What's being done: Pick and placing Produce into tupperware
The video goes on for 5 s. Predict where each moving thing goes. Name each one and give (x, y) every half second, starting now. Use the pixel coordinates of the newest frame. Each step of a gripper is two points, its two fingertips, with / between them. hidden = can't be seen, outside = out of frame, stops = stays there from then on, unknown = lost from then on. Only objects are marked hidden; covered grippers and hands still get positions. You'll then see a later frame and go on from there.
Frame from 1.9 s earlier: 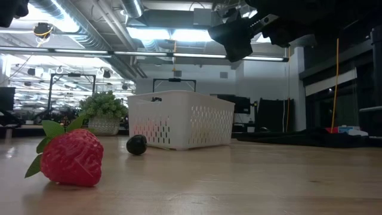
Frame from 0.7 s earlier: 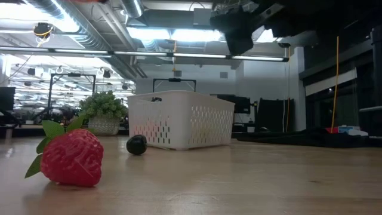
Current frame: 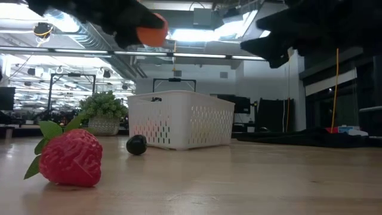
orange fruit: (152, 30) (175, 62) (183, 68) (180, 69) hidden hidden hidden hidden hidden hidden hidden
robot's left gripper: (163, 38)/(163, 26) (183, 67)/(186, 58) (192, 74)/(192, 67) (186, 82)/(181, 79) (190, 106)/(182, 107) (191, 114)/(181, 118) (195, 98)/(184, 103) (179, 29)/(165, 21) (142, 28)/(114, 10) (117, 66)/(76, 44) (113, 91)/(73, 75)
robot's right gripper: (256, 26)/(240, 46) (230, 49)/(229, 63) (227, 55)/(228, 68) (229, 55)/(227, 70) (231, 64)/(229, 78) (231, 67)/(230, 81) (231, 67)/(230, 81) (236, 64)/(231, 75) (254, 42)/(239, 58) (255, 19)/(239, 40) (252, 15)/(236, 36)

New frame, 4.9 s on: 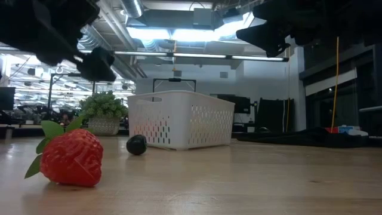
dark cherry: (137, 145) (137, 145) (137, 145) (137, 145) (137, 145) (137, 145) (137, 145) (129, 101) (138, 54) (158, 46) (172, 59)
white plastic basket: (181, 120) (181, 120) (185, 120) (188, 120) stops
robot's left gripper: (114, 78)/(73, 57) (125, 120)/(89, 114) (142, 137)/(118, 136) (155, 151)/(131, 152) (148, 156)/(127, 158) (143, 159)/(128, 160) (137, 160)/(130, 160) (123, 128)/(114, 125) (147, 42)/(140, 36) (168, 50)/(166, 45) (177, 64)/(177, 60)
robot's right gripper: (252, 15)/(236, 36) (254, 16)/(237, 37) (265, 31)/(243, 54) (264, 39)/(242, 60) (264, 39)/(242, 61) (264, 39)/(242, 61) (264, 39)/(242, 61) (264, 39)/(242, 61) (262, 31)/(240, 53) (249, 29)/(234, 47) (229, 55)/(229, 66)

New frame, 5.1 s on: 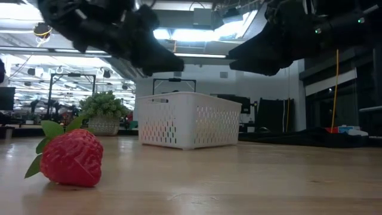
dark cherry: (174, 62) (187, 73) hidden hidden hidden hidden hidden hidden hidden hidden hidden
robot's left gripper: (183, 67)/(182, 64) (193, 78)/(191, 77) (186, 81)/(182, 79) (185, 104)/(181, 103) (182, 108)/(175, 107) (178, 42)/(173, 39) (130, 21)/(119, 14) (97, 13)/(86, 7) (99, 68)/(75, 63) (98, 104)/(39, 99) (95, 125)/(28, 125)
robot's right gripper: (228, 56)/(229, 67) (228, 57)/(229, 67) (230, 63)/(230, 73) (232, 62)/(231, 72) (232, 62)/(231, 72) (233, 60)/(232, 71) (241, 54)/(234, 67) (241, 53)/(234, 67) (240, 51)/(234, 66) (241, 49)/(234, 65) (243, 47)/(236, 64)

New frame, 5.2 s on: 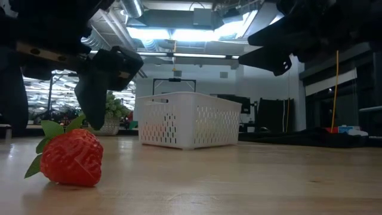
red strawberry: (70, 155) (70, 155) (70, 155) (73, 155) (81, 154) (89, 154) (97, 132) (105, 97) (113, 59) (122, 35) (125, 25)
robot's left gripper: (96, 128)/(26, 127) (95, 126)/(23, 125) (91, 148)/(12, 153) (93, 147)/(27, 149) (79, 147)/(48, 148) (60, 157)/(53, 158) (58, 157)/(57, 158) (83, 107)/(82, 107) (97, 63)/(97, 63) (111, 48)/(111, 48) (115, 39)/(115, 39)

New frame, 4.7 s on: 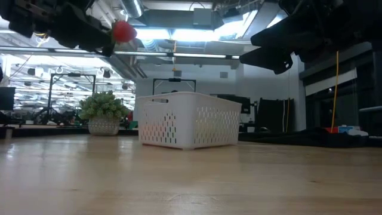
red strawberry: (122, 32) (128, 20) (134, 14) (145, 21) (166, 37) (195, 55) (205, 63) (206, 72) (207, 89) hidden hidden
robot's left gripper: (110, 41)/(110, 41) (116, 33)/(116, 33) (121, 26)/(121, 26) (131, 29)/(131, 29) (158, 48)/(158, 48) (190, 59)/(190, 59) (194, 65)/(194, 65) (192, 72)/(192, 72) (195, 85)/(195, 85) (198, 100)/(198, 99) (196, 77)/(194, 76)
robot's right gripper: (251, 44)/(239, 61) (249, 42)/(238, 59) (250, 44)/(238, 60) (250, 44)/(238, 60) (243, 49)/(237, 61) (242, 51)/(237, 62) (242, 52)/(238, 63) (243, 55)/(238, 66) (243, 56)/(239, 66) stops

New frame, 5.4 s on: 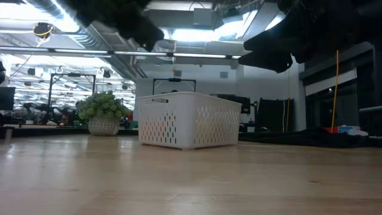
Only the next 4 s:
robot's left gripper: (166, 37)/(164, 36) (125, 24)/(125, 23) (111, 46)/(111, 46) (110, 55)/(109, 54) stops
robot's right gripper: (243, 48)/(238, 62) (243, 42)/(237, 57) (243, 39)/(236, 55) (243, 38)/(236, 55) (243, 36)/(236, 52) (238, 20)/(232, 38) outside/(242, 11) outside/(262, 9) outside/(293, 10)

